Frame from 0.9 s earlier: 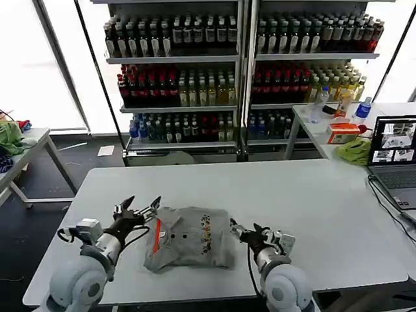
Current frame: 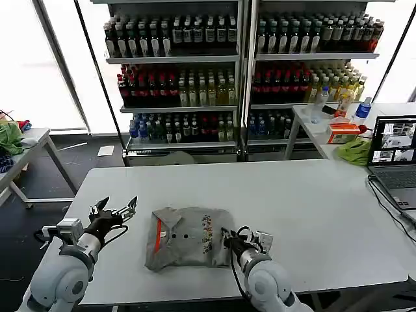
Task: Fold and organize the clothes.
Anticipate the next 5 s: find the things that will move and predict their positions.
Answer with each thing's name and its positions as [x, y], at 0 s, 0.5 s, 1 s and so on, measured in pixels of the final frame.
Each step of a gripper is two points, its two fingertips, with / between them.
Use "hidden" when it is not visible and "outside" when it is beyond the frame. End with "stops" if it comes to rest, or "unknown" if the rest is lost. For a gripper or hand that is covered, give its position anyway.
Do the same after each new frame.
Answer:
folded gray polo shirt: [190, 238] [213, 230] [233, 224] [239, 224] stops
robot's left gripper: [112, 196]/[136, 195] [109, 195]/[133, 195] [108, 196]/[132, 194] [112, 200]/[136, 199] [115, 204]/[138, 202] [116, 205]/[139, 203] [115, 205]/[138, 204] [116, 206]/[139, 204] [114, 206]/[137, 205] [114, 210]/[138, 208] [115, 213]/[139, 211]
robot's right gripper: [225, 231]/[225, 231] [238, 221]/[238, 221] [256, 211]/[274, 212] [272, 203]/[293, 202] [256, 212]/[279, 212] [257, 227]/[279, 224] [256, 235]/[278, 232] [257, 241]/[279, 239] [258, 231]/[280, 229] [254, 200]/[275, 197] [242, 193]/[262, 190]

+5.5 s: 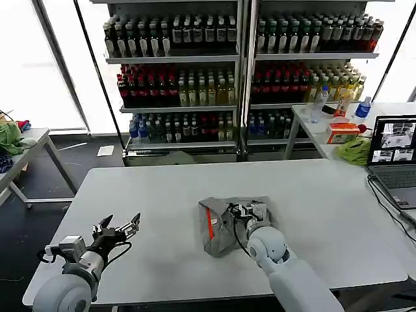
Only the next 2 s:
robot's left gripper: [115, 214]/[138, 212] [113, 212]/[137, 210] [107, 203]/[132, 201] [102, 199]/[127, 197] [100, 198]/[125, 195]
robot's right gripper: [233, 203]/[252, 200] [234, 200]/[254, 197] [261, 178]/[283, 176] [298, 181]/[323, 182] [312, 183]/[339, 185]

